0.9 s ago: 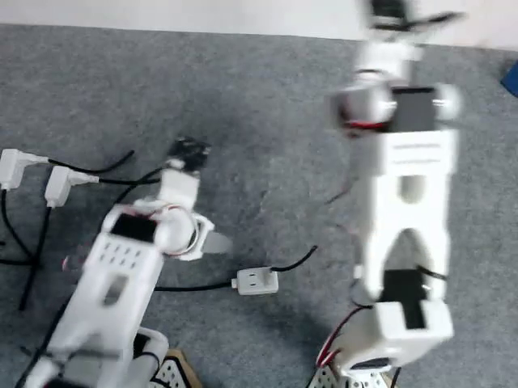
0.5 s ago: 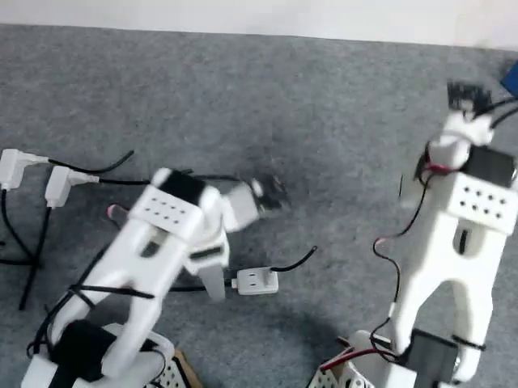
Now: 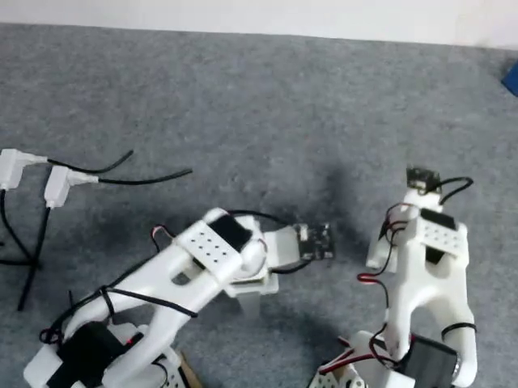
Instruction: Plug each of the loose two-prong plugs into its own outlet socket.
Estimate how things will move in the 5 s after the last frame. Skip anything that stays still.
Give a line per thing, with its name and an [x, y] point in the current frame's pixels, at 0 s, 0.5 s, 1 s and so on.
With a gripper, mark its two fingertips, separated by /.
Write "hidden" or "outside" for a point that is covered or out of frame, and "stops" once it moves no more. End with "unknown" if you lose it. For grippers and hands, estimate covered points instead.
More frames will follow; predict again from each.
left gripper: [252, 318]/[248, 270] [254, 296]/[250, 270] [193, 202]/[179, 183] [148, 191]/[129, 175] [159, 168]/[108, 150] [176, 78]/[101, 91] [173, 160]/[107, 165] [171, 226]/[113, 224] [175, 230]/[115, 227] [178, 233]/[118, 230] [181, 236]/[120, 232]
right gripper: [377, 242]/[405, 246] [368, 245]/[396, 251] [366, 247]/[393, 252] [357, 238]/[385, 242] [340, 182]/[380, 183] [345, 194]/[398, 202] [343, 210]/[387, 218] [343, 225]/[378, 233] [346, 240]/[380, 246] [349, 255]/[382, 258] [352, 268]/[384, 268]

